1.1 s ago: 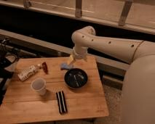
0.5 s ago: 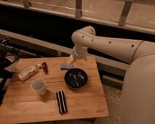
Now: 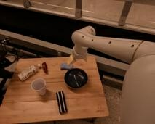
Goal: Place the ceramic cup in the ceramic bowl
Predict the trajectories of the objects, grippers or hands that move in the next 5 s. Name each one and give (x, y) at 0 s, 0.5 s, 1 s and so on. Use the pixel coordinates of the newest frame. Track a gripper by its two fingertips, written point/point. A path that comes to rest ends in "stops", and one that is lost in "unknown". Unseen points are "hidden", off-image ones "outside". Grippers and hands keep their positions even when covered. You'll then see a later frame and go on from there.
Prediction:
robot's right gripper: (69, 66)/(84, 61) (69, 66)/(84, 61) (68, 66)/(83, 61) (63, 67)/(79, 61) (58, 70)/(74, 63) (57, 71)/(72, 64) (55, 72)/(70, 65) (54, 73)/(69, 65) (48, 72)/(64, 63) (38, 78)/(53, 69) (39, 79)/(54, 70)

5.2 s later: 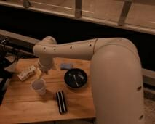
white cup: (39, 86) (41, 85) (43, 84) (45, 82) (46, 81) (48, 80) (50, 78) (52, 77) (54, 76) (57, 75) (66, 69)
robot's right gripper: (38, 80)/(53, 71) (34, 84)/(49, 74) (34, 88)/(48, 79) (37, 89)/(47, 83) (41, 86)/(44, 84) (42, 83)/(45, 81) (47, 79)/(50, 78) (55, 77)/(57, 75) (56, 77)/(59, 75) (60, 76)/(63, 75) (69, 68)/(72, 67)

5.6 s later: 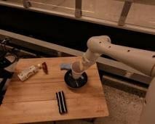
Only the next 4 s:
white cup: (77, 70) (76, 71) (75, 72) (75, 74) (75, 74) (74, 75) stops
robot's right gripper: (79, 71)/(84, 70) (77, 70)/(78, 70) (79, 72)/(80, 72) (80, 74)/(81, 73) (79, 74)/(79, 74) (78, 75)/(79, 74) (77, 75)/(78, 75) (76, 76)/(79, 75) (73, 77)/(82, 74)

